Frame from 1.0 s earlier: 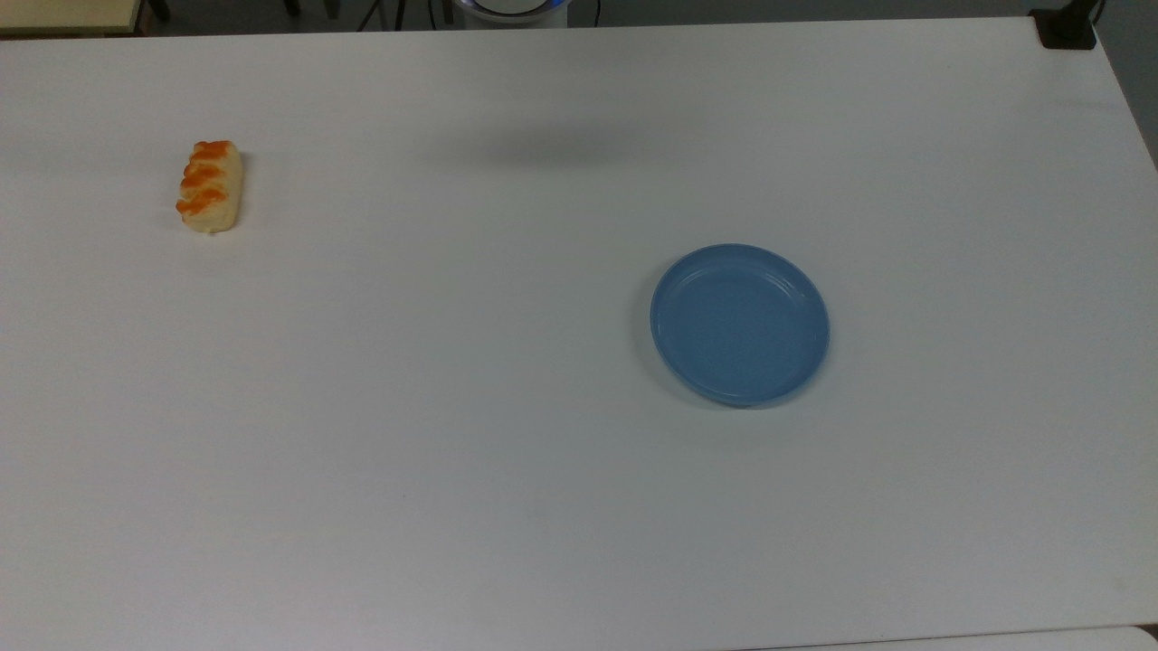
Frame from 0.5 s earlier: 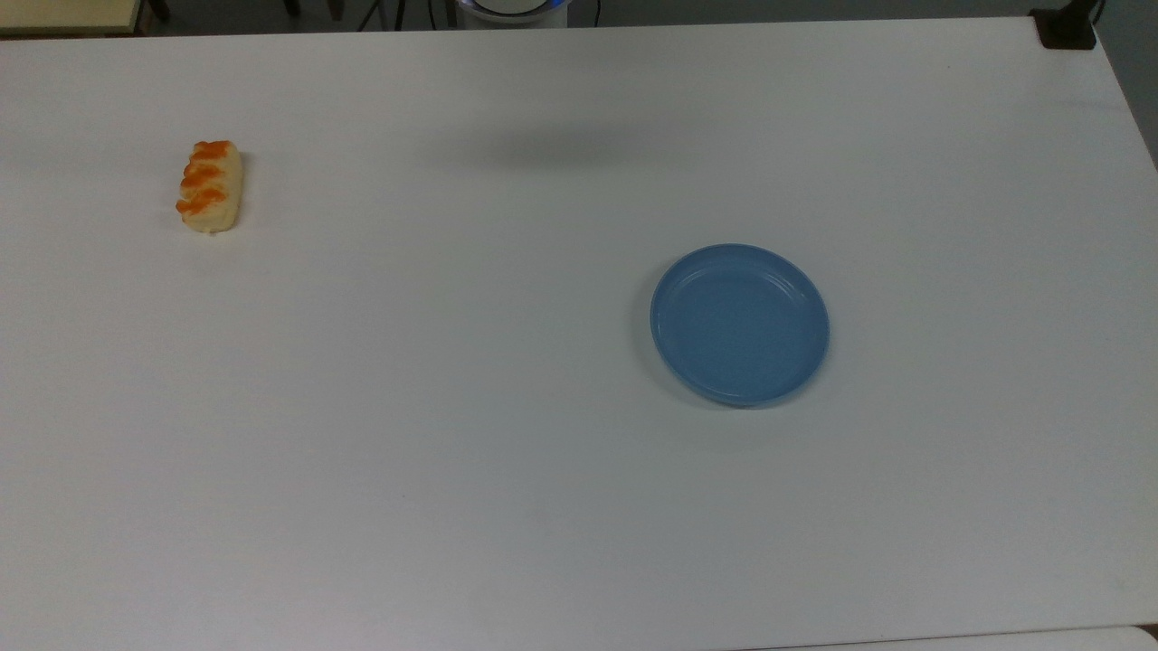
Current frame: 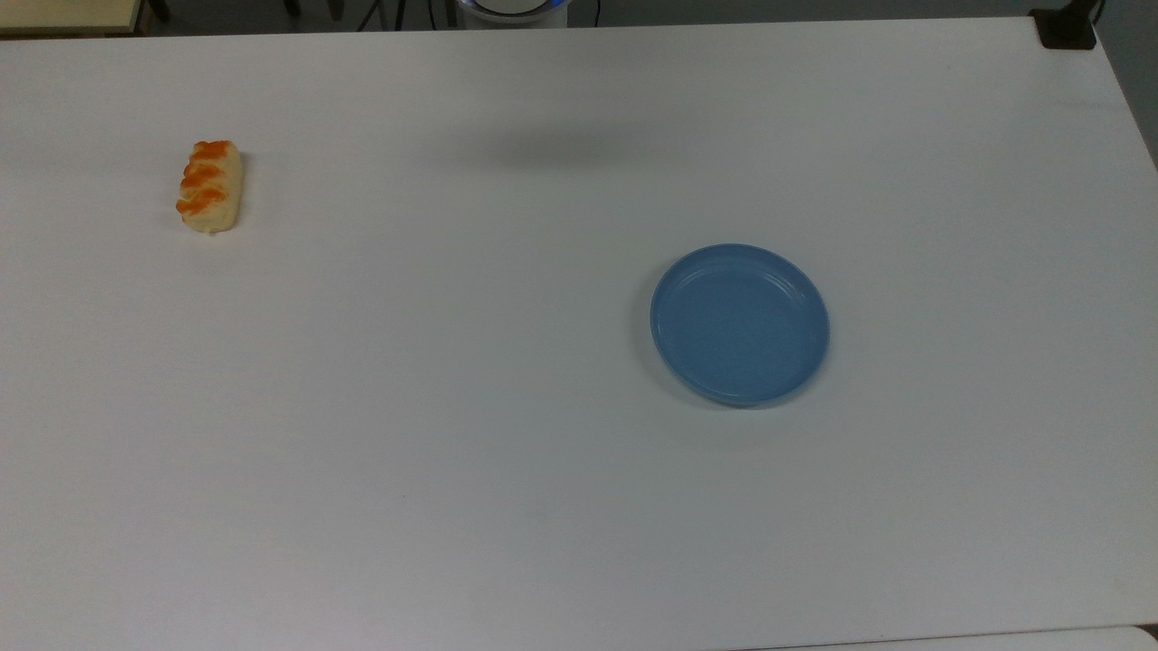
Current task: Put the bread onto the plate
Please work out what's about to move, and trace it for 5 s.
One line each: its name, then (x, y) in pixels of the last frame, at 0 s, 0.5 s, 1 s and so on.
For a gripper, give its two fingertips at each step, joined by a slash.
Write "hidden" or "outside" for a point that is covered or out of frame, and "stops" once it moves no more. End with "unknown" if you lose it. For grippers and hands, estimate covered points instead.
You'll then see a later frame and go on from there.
toasted bread roll: (210, 186) (210, 186) (210, 186) (210, 186) (210, 186) (210, 186) (210, 186) (221, 192) (387, 181) (621, 216) (717, 279)
gripper: (343, 17)/(448, 22) outside/(404, 6) outside (109, 65)/(203, 71) (126, 104)/(211, 107) (149, 150)/(228, 151) (179, 176)/(242, 176) (221, 180)/(244, 180) (388, 165)/(403, 166) (627, 202)/(643, 203) (716, 268)/(729, 269)

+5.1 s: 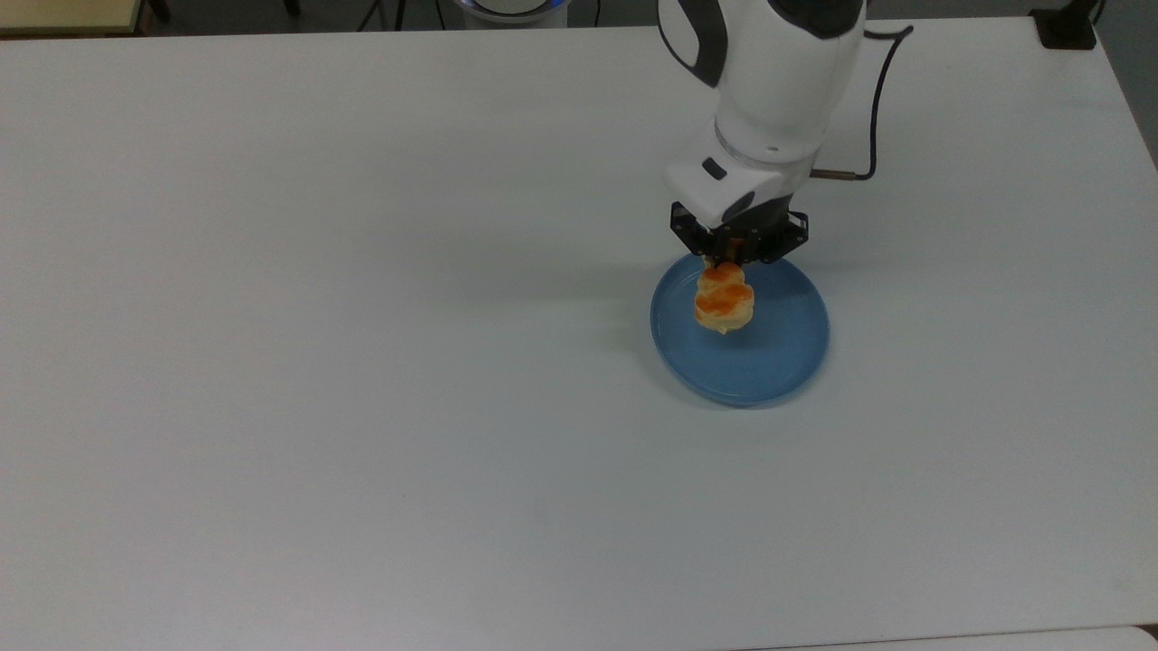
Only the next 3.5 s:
toasted bread roll: (726, 286) (727, 314) stops
gripper: (719, 272)/(731, 273) (724, 300)/(737, 301) (693, 302)/(754, 310) (690, 298)/(768, 310) (649, 232)/(739, 255) (447, 36)/(549, 66) outside (317, 17)/(421, 36)

